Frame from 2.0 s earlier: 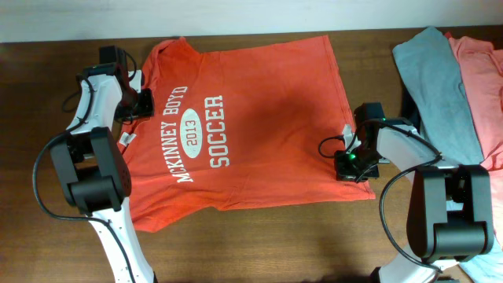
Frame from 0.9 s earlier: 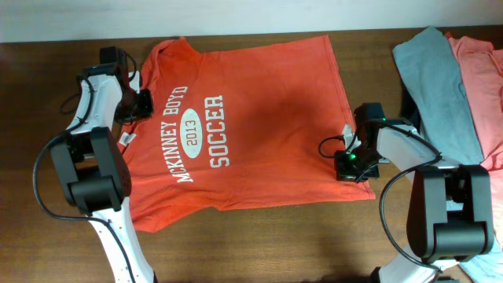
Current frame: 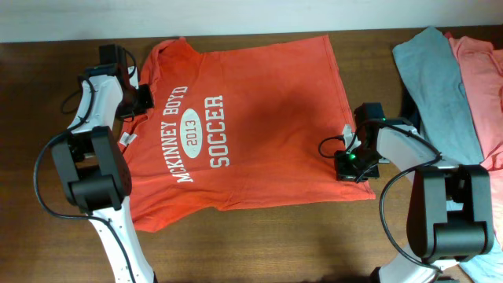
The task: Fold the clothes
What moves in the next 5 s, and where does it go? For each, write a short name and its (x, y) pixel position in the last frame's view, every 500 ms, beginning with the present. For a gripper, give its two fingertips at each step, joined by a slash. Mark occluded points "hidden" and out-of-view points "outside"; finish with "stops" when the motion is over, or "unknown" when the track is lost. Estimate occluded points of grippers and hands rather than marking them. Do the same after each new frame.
robot's left gripper: (145, 109)/(145, 109) (127, 107)/(127, 107) (138, 104)/(138, 104) (170, 105)/(170, 105) (148, 110)/(148, 110) (116, 108)/(118, 107) (104, 105)/(109, 103) (91, 100)/(97, 97) (132, 120)/(138, 118) (167, 128)/(174, 127) (178, 124)/(183, 124)
robot's right gripper: (338, 179)/(343, 180) (339, 179)/(343, 180) (339, 179)/(343, 180) (339, 179)/(343, 180) (339, 180)/(343, 180) (339, 180)/(344, 180) (339, 180)/(344, 180) (339, 180)/(344, 180) (343, 184)/(350, 185) (357, 197)/(364, 199) (367, 172)/(375, 174)

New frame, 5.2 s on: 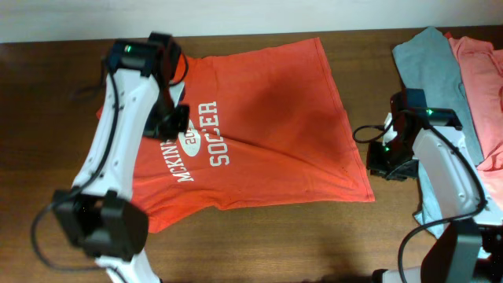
robot's left gripper: (168, 142)/(174, 142) (135, 197)/(154, 193) (123, 228)/(142, 213) (124, 230)/(142, 216) (127, 234)/(145, 220) (138, 222)/(138, 222) (129, 192)/(129, 192) (124, 192)/(124, 192) (124, 193)/(124, 193) (124, 193)/(124, 193) (126, 201)/(126, 201)
robot's right gripper: (372, 173)/(382, 175) (368, 181)/(391, 186) (376, 181)/(399, 187) (376, 181)/(399, 187) (375, 181)/(399, 187) (375, 180)/(399, 187) (374, 179)/(399, 187) (366, 180)/(390, 188) (355, 193)/(377, 200) (359, 196)/(364, 198) (364, 195)/(364, 195)

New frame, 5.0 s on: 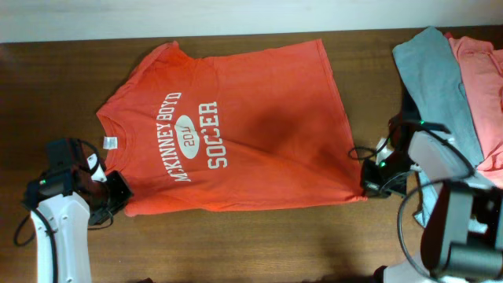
orange soccer T-shirt: (231, 133) (235, 140) (235, 149) (237, 137) stops
robot's left gripper: (126, 201)/(126, 201) (111, 199)/(111, 199) (100, 194)/(100, 194) (109, 166)/(109, 166) (115, 153)/(115, 153) (113, 152)/(115, 151) (112, 161)/(118, 156) (110, 169)/(121, 162) (114, 128)/(140, 123) (123, 82)/(151, 83) (138, 91)/(158, 94)
robot's right gripper: (364, 195)/(364, 195) (384, 191)/(384, 191) (387, 187)/(388, 187) (375, 166)/(375, 166) (363, 143)/(364, 143) (353, 143)/(358, 144) (352, 150)/(367, 153) (354, 163)/(373, 167) (360, 144)/(387, 148) stops

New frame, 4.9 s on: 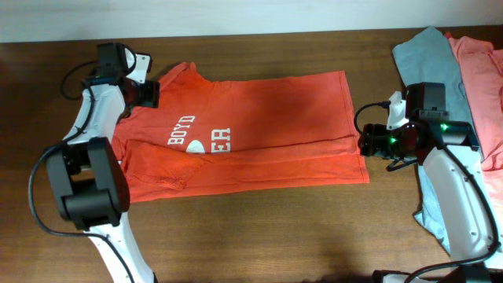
orange soccer T-shirt: (235, 135) (235, 135) (235, 135) (235, 135) (234, 135) (234, 135) (234, 135) (234, 136) (234, 136) (236, 138) (237, 146)
robot's left gripper: (137, 91)/(159, 94) (142, 92)/(161, 94) (151, 90)/(158, 91) (153, 96)/(153, 96) (152, 102)/(152, 102) (152, 102)/(152, 102) (152, 102)/(152, 102) (152, 101)/(152, 101) (152, 101)/(152, 101) (146, 97)/(146, 97) (127, 108)/(127, 108)
robot's right gripper: (358, 143)/(385, 147) (358, 143)/(385, 147) (359, 143)/(385, 147) (359, 118)/(383, 121) (342, 74)/(372, 75) (329, 74)/(353, 75) (327, 72)/(350, 72) (324, 73)/(338, 72) (335, 75)/(336, 75) (346, 84)/(347, 84) (363, 81)/(364, 81)

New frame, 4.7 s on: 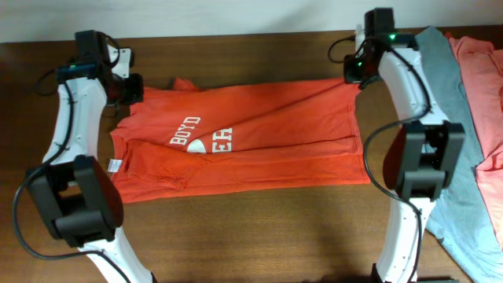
orange soccer T-shirt: (237, 139) (238, 151) (239, 159) stops
robot's left gripper: (136, 95)/(136, 95) (126, 119)/(126, 119) (131, 140)/(131, 140) (129, 150)/(129, 150) (129, 155)/(129, 155) (127, 171)/(137, 168) (118, 144)/(138, 138) (117, 131)/(137, 126) (141, 133)/(151, 132) (133, 135)/(151, 133) (143, 140)/(148, 139)
robot's right gripper: (355, 75)/(355, 75) (364, 96)/(365, 96) (367, 118)/(369, 117) (363, 134)/(370, 134) (361, 134)/(368, 134) (356, 148)/(362, 148) (354, 154)/(361, 154) stops

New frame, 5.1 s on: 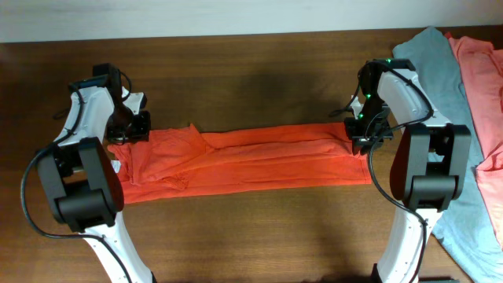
robot's left gripper: (143, 140)/(149, 139) (144, 135)/(152, 134) (147, 136)/(154, 135) (151, 136)/(151, 136) (151, 142)/(151, 142) (149, 159)/(149, 159) (131, 163)/(134, 163) (148, 159)/(148, 159) (138, 176)/(153, 174) (137, 179)/(151, 177) (127, 183)/(145, 180)

